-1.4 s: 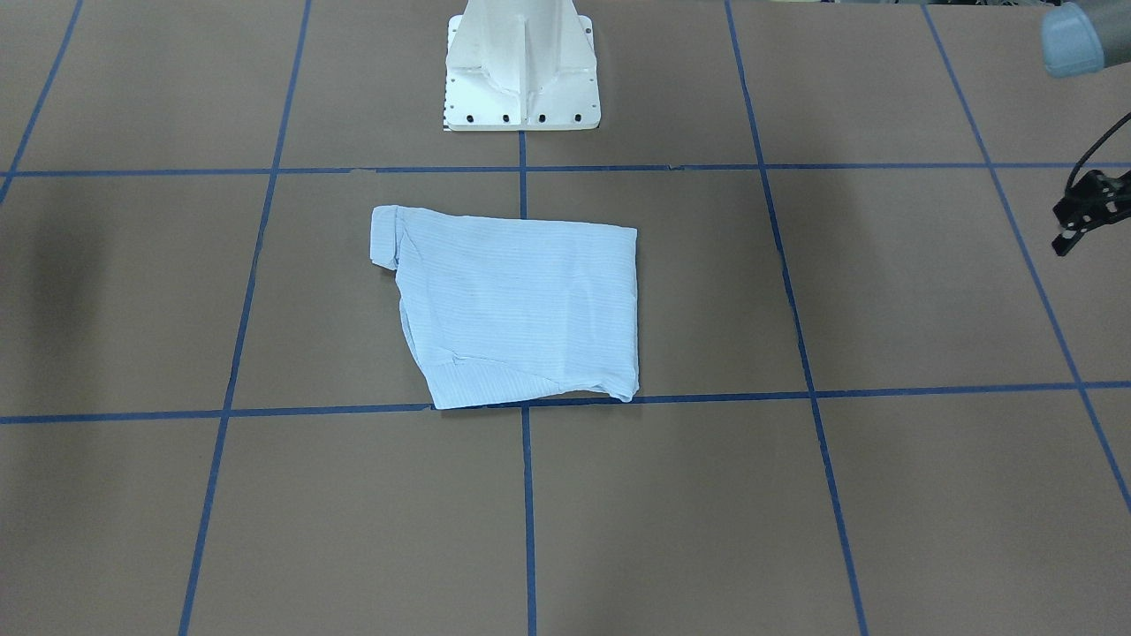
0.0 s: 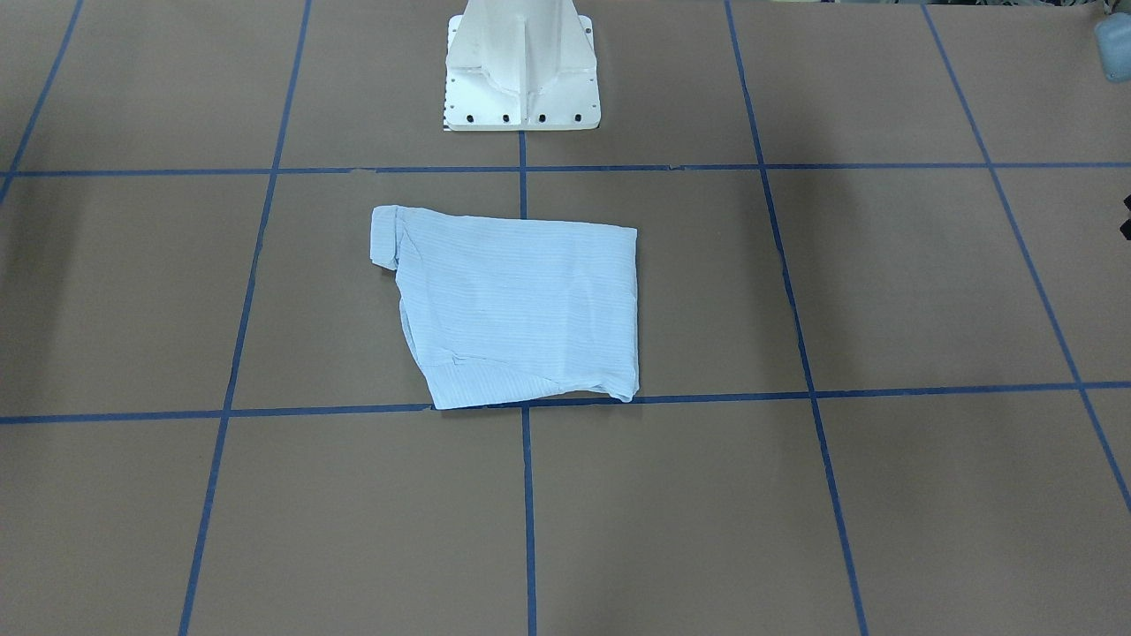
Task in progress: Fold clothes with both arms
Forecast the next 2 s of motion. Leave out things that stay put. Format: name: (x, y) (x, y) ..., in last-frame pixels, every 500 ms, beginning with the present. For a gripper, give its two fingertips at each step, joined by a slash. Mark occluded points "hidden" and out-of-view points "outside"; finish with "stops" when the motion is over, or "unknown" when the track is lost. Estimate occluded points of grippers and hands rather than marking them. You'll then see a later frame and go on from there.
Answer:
robot's left gripper: outside/(1126, 236) outside outside stops

